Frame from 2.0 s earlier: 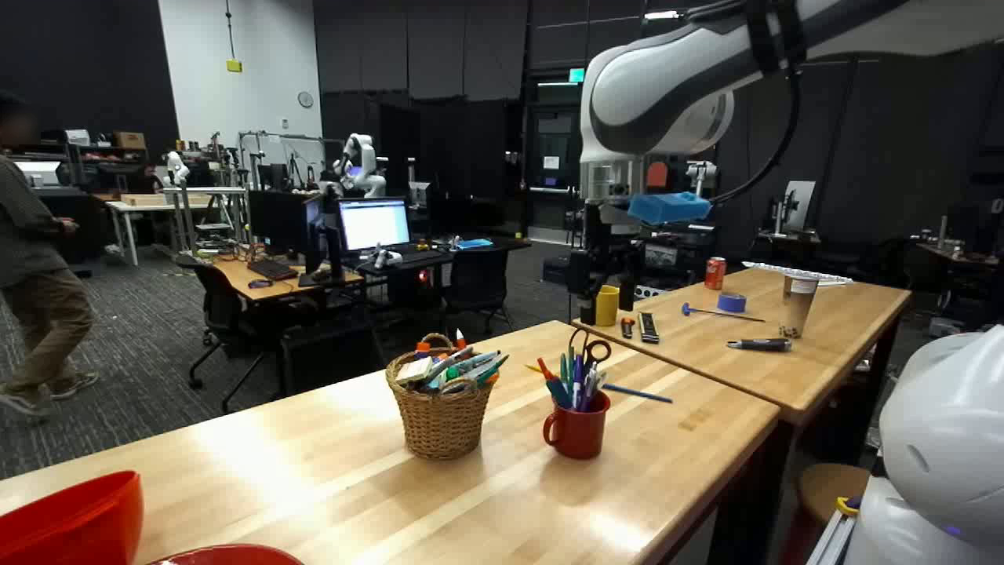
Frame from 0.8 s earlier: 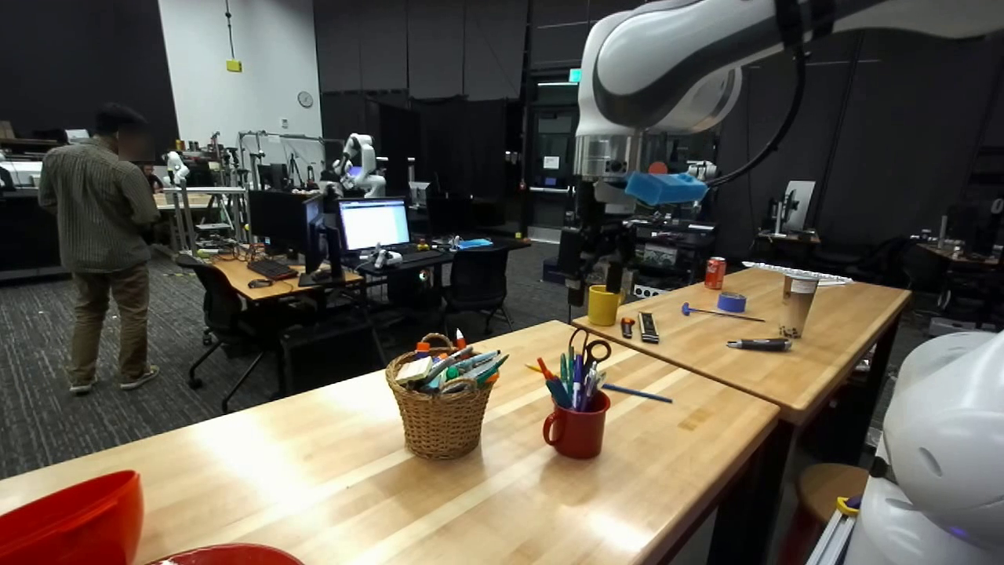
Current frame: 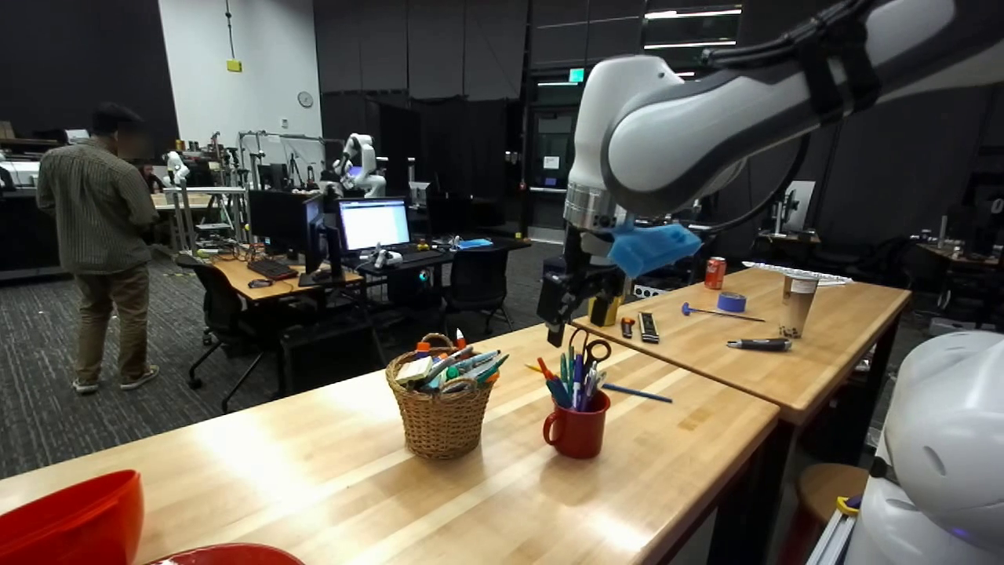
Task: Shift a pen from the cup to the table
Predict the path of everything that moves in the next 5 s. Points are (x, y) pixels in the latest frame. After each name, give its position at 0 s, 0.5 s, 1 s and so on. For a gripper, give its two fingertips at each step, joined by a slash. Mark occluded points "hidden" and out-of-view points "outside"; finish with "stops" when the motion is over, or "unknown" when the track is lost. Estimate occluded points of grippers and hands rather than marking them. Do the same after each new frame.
light blue-gray pen: (569, 411) (569, 411) (569, 411) (569, 411) (569, 411) (569, 411) (569, 411) (570, 412) (570, 412) (567, 404) (562, 391)
gripper: (594, 326)/(555, 345) (601, 333)/(563, 362) (606, 337)/(569, 369) (609, 352)/(576, 392) (597, 367)/(566, 411) (583, 363)/(553, 407) (577, 372)/(550, 411) (576, 375)/(551, 409) (570, 386)/(562, 396) (570, 383)/(565, 389) (553, 370)/(548, 375)

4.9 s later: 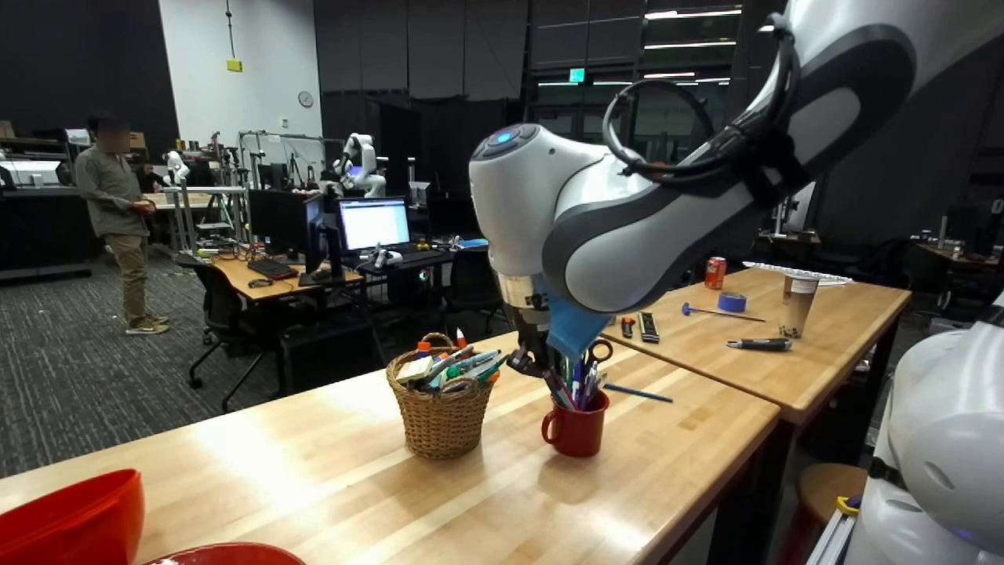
light blue-gray pen: (563, 397) (554, 349) (576, 310) (614, 275) (627, 275) (629, 293) (633, 310) (638, 332) (639, 348) (636, 358) (628, 373)
gripper: (556, 375)/(551, 380) (543, 321)/(537, 326) (565, 264)/(559, 268) (613, 239)/(608, 243) (615, 244)/(610, 248) (614, 262)/(609, 265) (620, 282)/(616, 285) (621, 307)/(617, 311) (621, 323)/(618, 327) (619, 334)/(615, 338) (621, 334)/(613, 343)

